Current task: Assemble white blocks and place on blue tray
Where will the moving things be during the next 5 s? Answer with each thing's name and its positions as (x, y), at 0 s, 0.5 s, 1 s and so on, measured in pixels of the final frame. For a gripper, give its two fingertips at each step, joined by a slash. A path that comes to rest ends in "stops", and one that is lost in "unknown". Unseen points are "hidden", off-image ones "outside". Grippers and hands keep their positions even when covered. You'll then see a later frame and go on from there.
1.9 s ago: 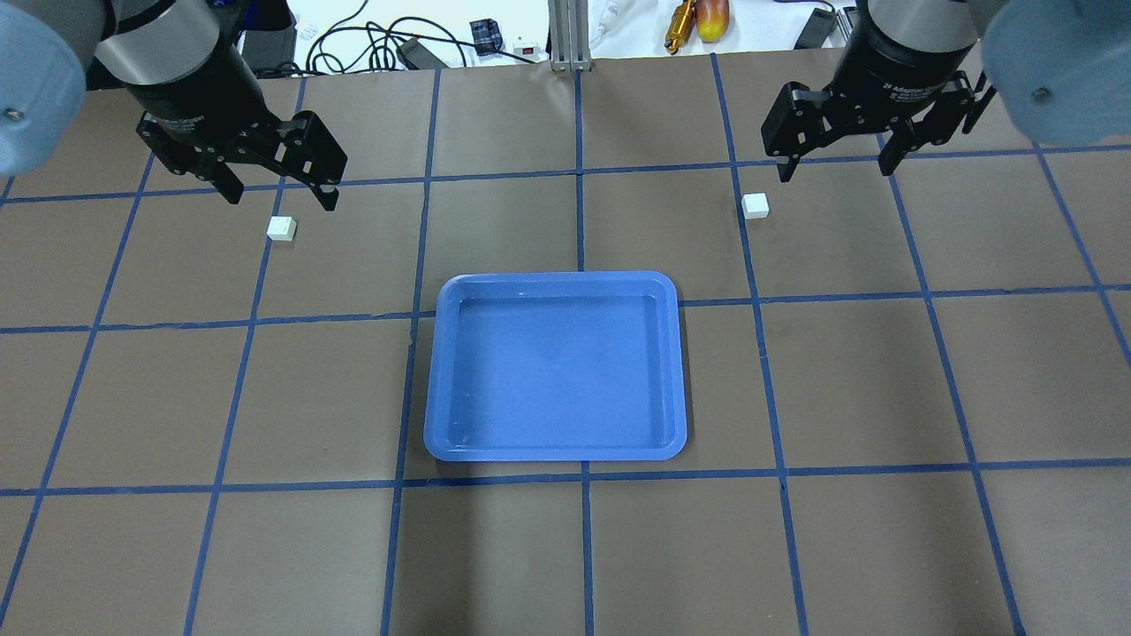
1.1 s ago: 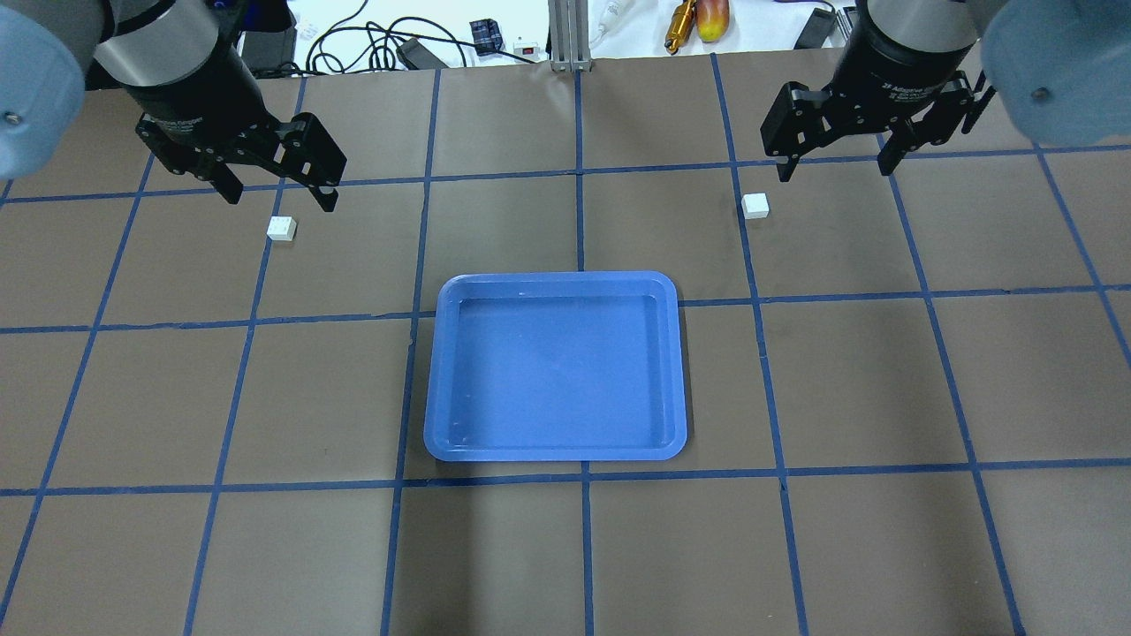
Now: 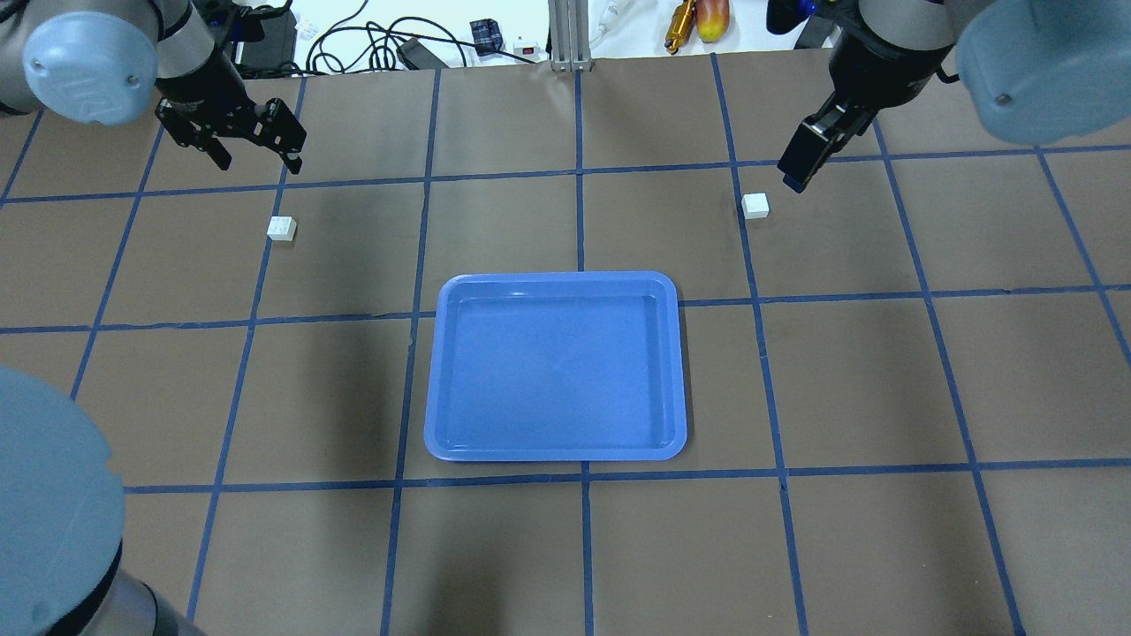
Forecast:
white block: (281, 228) (281, 228) (281, 228) (281, 228) (281, 228) (280, 226) (293, 217) (355, 216) (421, 246) (472, 280) (512, 302)
robot's left gripper: (233, 167)/(298, 171) (243, 198)/(298, 202) (251, 216)/(304, 219) (257, 226)/(306, 229) (262, 229)/(305, 231) (275, 232)/(294, 234) (283, 218)/(303, 220) (350, 212)/(373, 215) (416, 251)/(439, 252) (464, 286)/(488, 286) (505, 305)/(529, 304)
robot's right gripper: (792, 186)/(848, 135) (785, 228)/(811, 164) (793, 219)/(807, 156) (793, 194)/(796, 140) (793, 185)/(783, 136) (779, 205)/(770, 165) (774, 219)/(765, 179) (771, 225)/(761, 186) (761, 219)/(755, 195) (760, 213)/(755, 195) (748, 201)/(743, 182)

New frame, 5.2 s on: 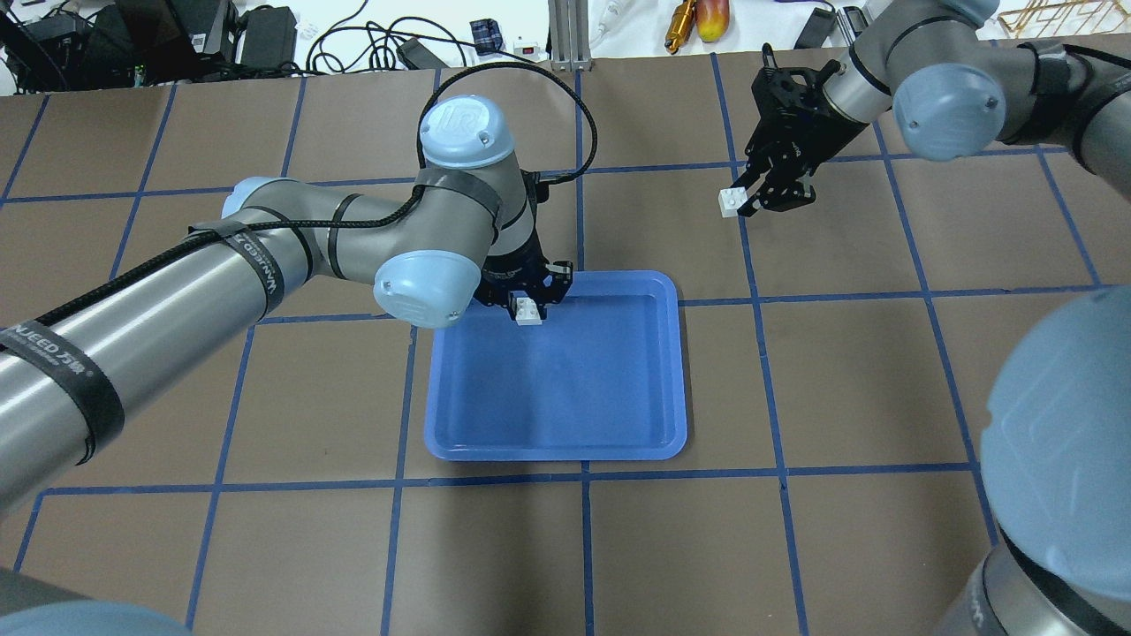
white block: (527, 311) (531, 335) (547, 349) (558, 358) stops
white block: (733, 201) (730, 262) (720, 319) (679, 335) (667, 334) (653, 332) (607, 338) (599, 347) (595, 352) (591, 354) (587, 355)
robot's left gripper: (517, 315)/(542, 314) (523, 342)/(546, 341) (537, 355)/(561, 353) (540, 364)/(569, 361) (531, 366)/(575, 362) (516, 344)/(554, 336) (535, 354)/(536, 354) (538, 369)/(539, 369) stops
robot's right gripper: (741, 213)/(735, 193) (738, 276)/(733, 253) (727, 337)/(722, 312) (686, 350)/(683, 325) (681, 350)/(678, 325) (657, 345)/(654, 321) (611, 352)/(608, 329) (605, 359)/(602, 337) (604, 364)/(601, 341) (596, 366)/(592, 343) (594, 366)/(590, 344)

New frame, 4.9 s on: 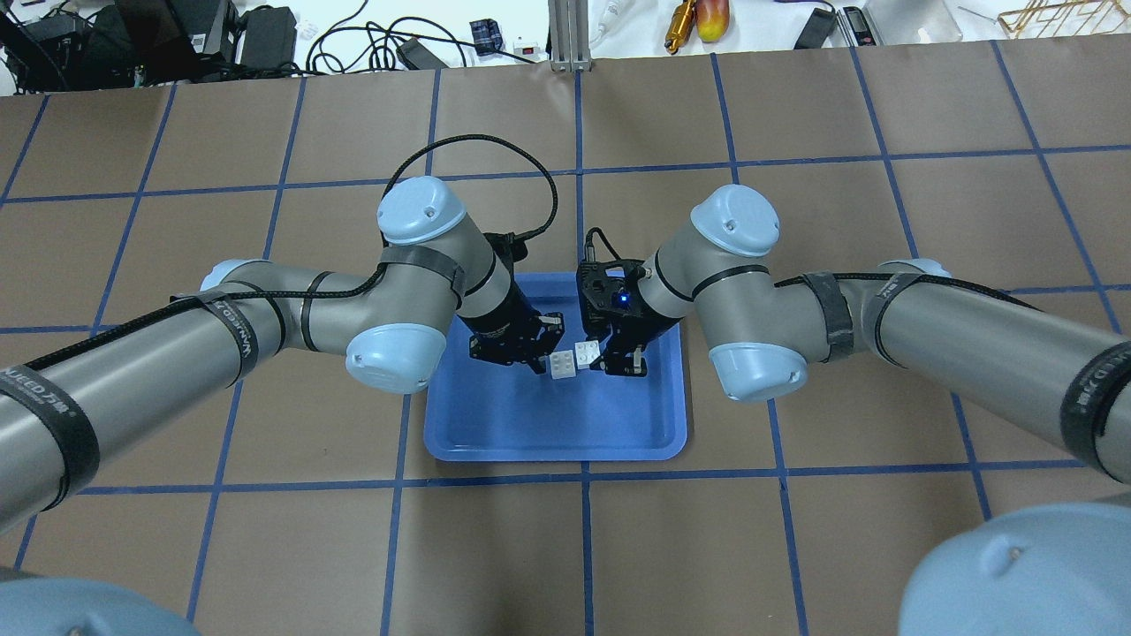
robot's left gripper: (543, 369)/(543, 369) (543, 368)/(543, 368) (543, 367)/(543, 367) (543, 365)/(543, 365) (543, 366)/(544, 366) (549, 365)/(549, 365) (553, 364)/(554, 364) (550, 345)/(550, 345) (518, 281)/(518, 281) (404, 235)/(404, 235) (278, 213)/(307, 215)
robot's right gripper: (594, 366)/(590, 344) (594, 368)/(591, 346) (594, 381)/(589, 337) (592, 377)/(586, 320) (611, 317)/(610, 257) (678, 239)/(682, 179) (765, 190)/(778, 127) (764, 171)/(825, 128) (773, 154)/(861, 134) (775, 146)/(866, 128) (774, 139)/(864, 121)

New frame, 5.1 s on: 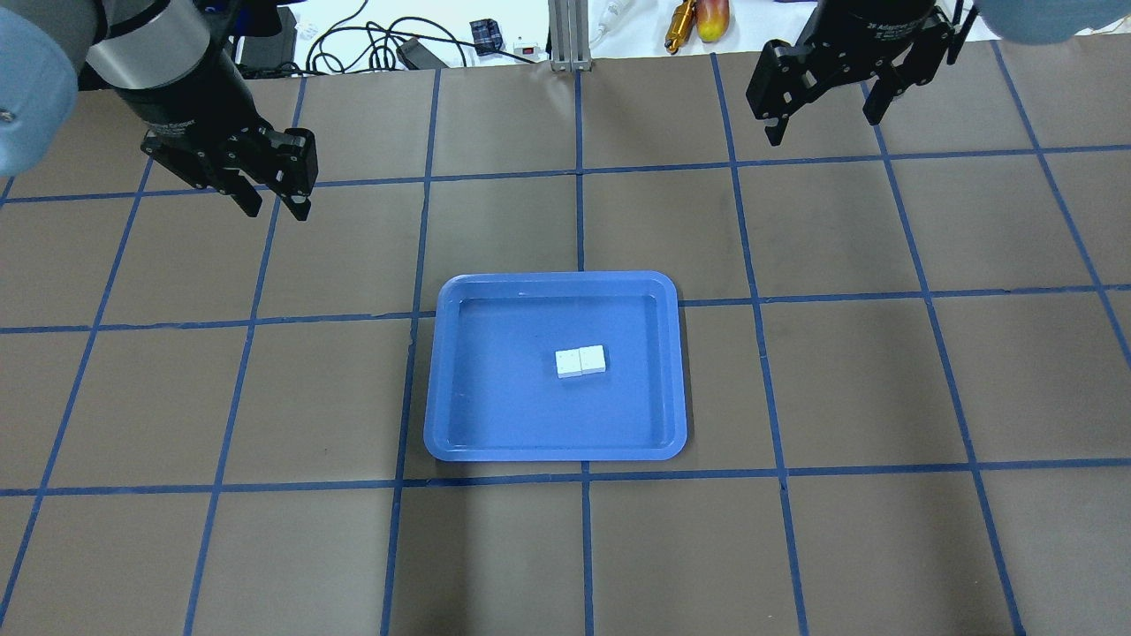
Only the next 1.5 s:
robot's left gripper: (265, 212)/(304, 214) (226, 200)/(316, 201) stops

